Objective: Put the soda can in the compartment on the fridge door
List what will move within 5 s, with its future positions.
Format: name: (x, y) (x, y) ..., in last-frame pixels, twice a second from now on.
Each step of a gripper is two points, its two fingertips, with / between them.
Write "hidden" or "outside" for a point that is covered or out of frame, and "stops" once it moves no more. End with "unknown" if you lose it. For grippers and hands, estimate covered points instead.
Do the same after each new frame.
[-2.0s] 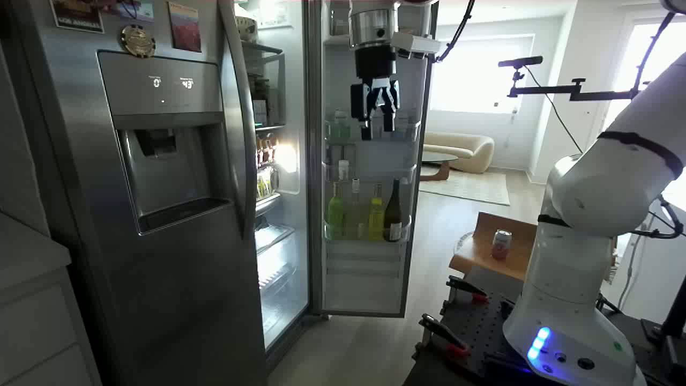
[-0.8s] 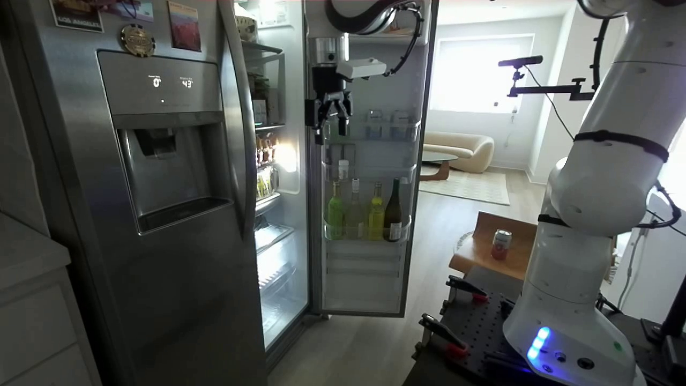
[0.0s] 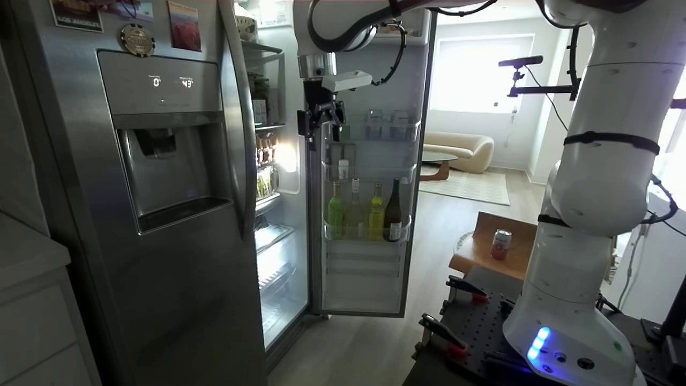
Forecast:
gripper: (334, 142)/(313, 151) (364, 146)/(341, 157) (396, 151)/(371, 159) (421, 155)/(394, 161) (450, 163)/(423, 168) (480, 173)/(452, 176) (505, 179)/(476, 181) (503, 179)/(474, 181) (494, 184)/(467, 184) (499, 188)/(474, 188) (509, 195)/(485, 195)

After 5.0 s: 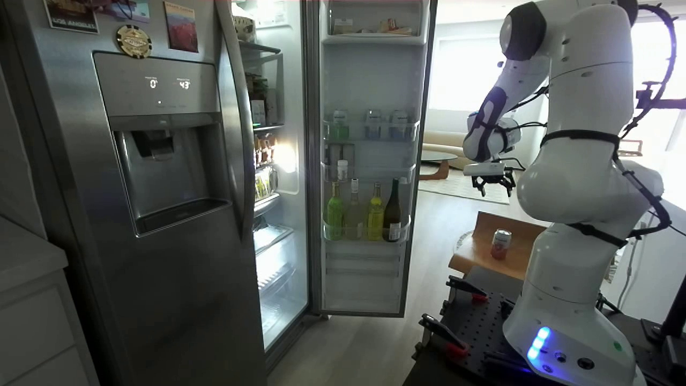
gripper: (509, 195)/(485, 195) (520, 200)/(496, 201) (529, 208)/(504, 208) (529, 218)/(504, 217) (529, 224)/(506, 222) (523, 229)/(500, 226) (515, 229)/(492, 226) (514, 233)/(492, 230) (516, 238)/(494, 236) (518, 239)/(496, 237) (516, 240)/(499, 239)

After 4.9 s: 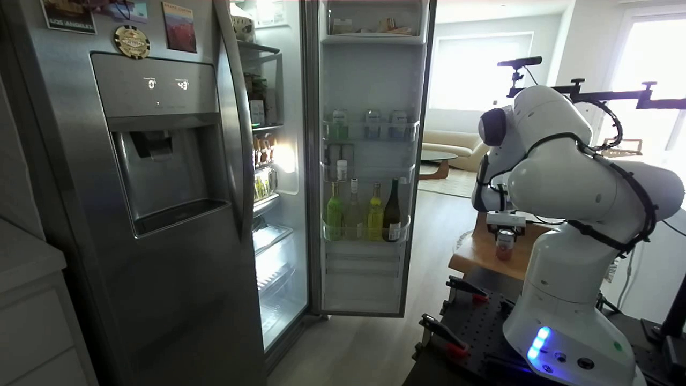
pink and white soda can: (505, 246) (503, 239) (497, 224) (497, 220) (493, 212) (477, 196) (454, 184) (438, 168) (433, 156) (442, 154) (445, 153)
gripper: (516, 240)/(499, 239) (515, 236)/(498, 235) (510, 220)/(493, 219) (510, 216)/(492, 214) (507, 208)/(489, 207) (488, 190)/(470, 188) (463, 183)/(446, 180) (439, 166)/(423, 161) (451, 153)/(436, 145) (466, 152)/(451, 144) (456, 151)/(442, 143)

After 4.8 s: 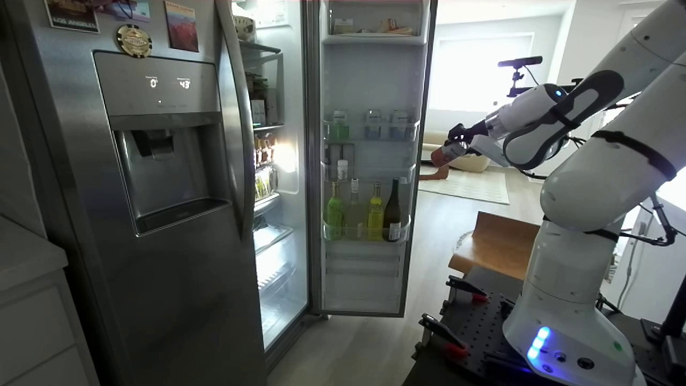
pink and white soda can: (447, 153) (442, 153) (437, 153) (435, 154) (426, 148) (411, 140) (407, 143) (403, 145) (400, 147) (394, 149) (385, 155)
gripper: (461, 152)/(446, 144) (450, 150)/(436, 141) (450, 152)/(435, 143) (449, 155)/(435, 147) (439, 145)/(425, 137) (422, 136)/(408, 127) (416, 129)/(401, 122) (418, 139)/(402, 134) (413, 143)/(398, 139) (409, 143)/(394, 139) (400, 149)/(385, 146)

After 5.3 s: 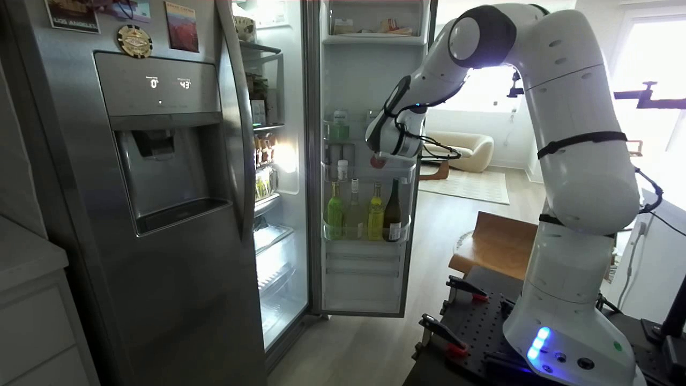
pink and white soda can: (379, 159) hidden hidden (382, 161) (380, 163) (380, 169) stops
gripper: (393, 153)/(378, 151) (390, 159)/(375, 158) (398, 161)/(382, 159) (395, 161)/(380, 157) (388, 160)/(373, 155) (389, 161)/(372, 155) (389, 161)/(371, 155) (388, 160)/(370, 153) (392, 147)/(373, 139) (402, 144)/(382, 138) (412, 140)/(390, 138)

